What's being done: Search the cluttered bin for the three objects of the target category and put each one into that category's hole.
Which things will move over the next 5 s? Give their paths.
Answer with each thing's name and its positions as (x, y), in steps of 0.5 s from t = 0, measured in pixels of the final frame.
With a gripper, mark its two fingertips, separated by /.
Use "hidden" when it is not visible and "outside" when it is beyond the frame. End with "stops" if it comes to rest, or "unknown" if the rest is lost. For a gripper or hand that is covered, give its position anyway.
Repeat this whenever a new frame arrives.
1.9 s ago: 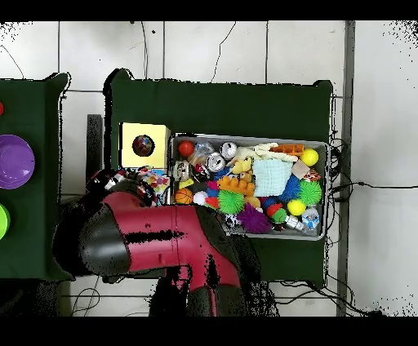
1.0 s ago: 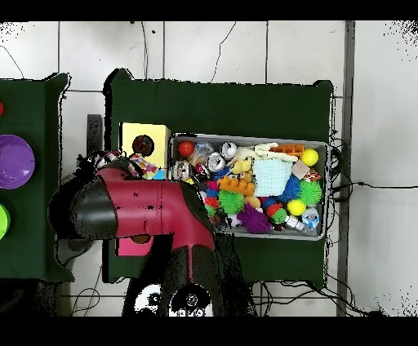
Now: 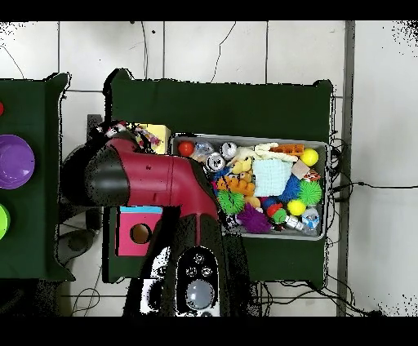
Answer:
colorful polka-dot cloth: (143, 140) (167, 123) (171, 126) (163, 142) (156, 148) (153, 152) (150, 149) (146, 146) stops
gripper: (136, 131)/(136, 131) (162, 108)/(162, 108) (161, 119)/(161, 119) (154, 144)/(154, 144) (147, 151)/(147, 151) (143, 155)/(143, 155) (135, 153)/(135, 153) (136, 141)/(136, 141) (136, 137)/(136, 137) (136, 137)/(136, 137) (142, 140)/(142, 140)

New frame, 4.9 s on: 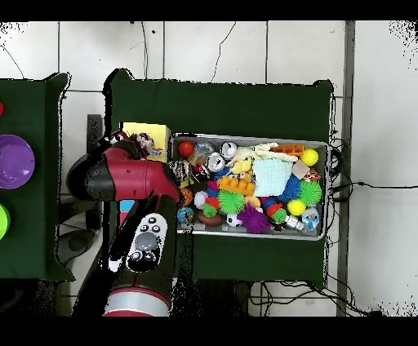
gripper: (139, 138)/(139, 138) (151, 143)/(151, 143) (152, 143)/(152, 143) (153, 141)/(153, 141) (153, 139)/(153, 139) (153, 137)/(153, 137) (153, 137)/(153, 137) (154, 137)/(154, 137) (149, 136)/(149, 136) stops

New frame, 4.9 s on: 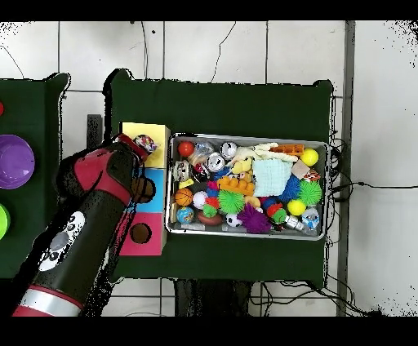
gripper: (149, 138)/(149, 138) (150, 135)/(157, 141) (150, 135)/(157, 141) (150, 135)/(157, 142) (154, 138)/(155, 139) (156, 136)/(156, 136) (154, 136)/(154, 136) (151, 138)/(151, 138) (150, 139)/(150, 139) (149, 139)/(149, 139) (147, 139)/(152, 144)

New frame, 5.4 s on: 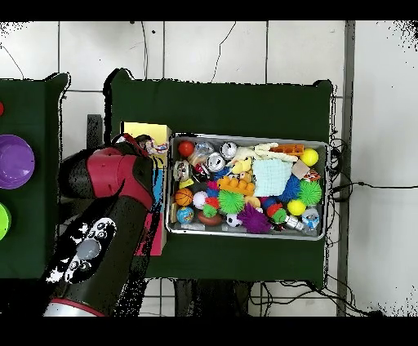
gripper: (147, 139)/(152, 144) (147, 139)/(152, 144) (145, 139)/(152, 145) (145, 139)/(151, 145) (141, 138)/(149, 146) (135, 131)/(145, 142) (135, 130)/(145, 141) (137, 129)/(147, 140) (142, 135)/(142, 135) stops

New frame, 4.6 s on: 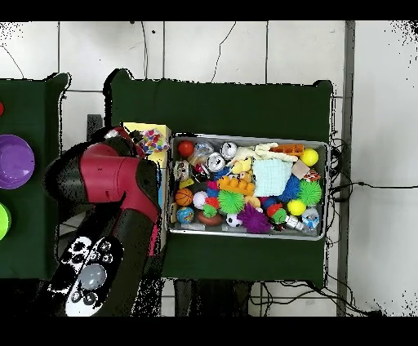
gripper: (142, 135)/(142, 135) (141, 135)/(141, 135) (141, 135)/(141, 135) (148, 133)/(148, 133) (163, 131)/(163, 131) (167, 131)/(167, 131) (164, 130)/(164, 130) (158, 132)/(158, 132) (155, 134)/(155, 134) (152, 133)/(152, 133) (154, 130)/(154, 130)

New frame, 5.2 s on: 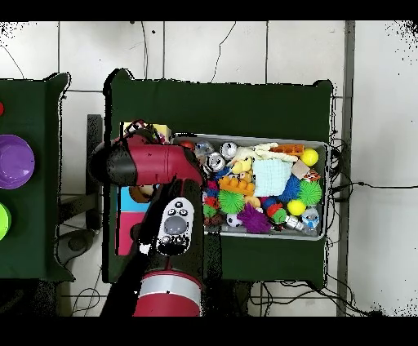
gripper: (154, 128)/(154, 128) (153, 125)/(153, 125) (153, 127)/(153, 127) (153, 135)/(153, 135) (153, 140)/(153, 140) (149, 142)/(149, 142) (143, 148)/(143, 148) stops

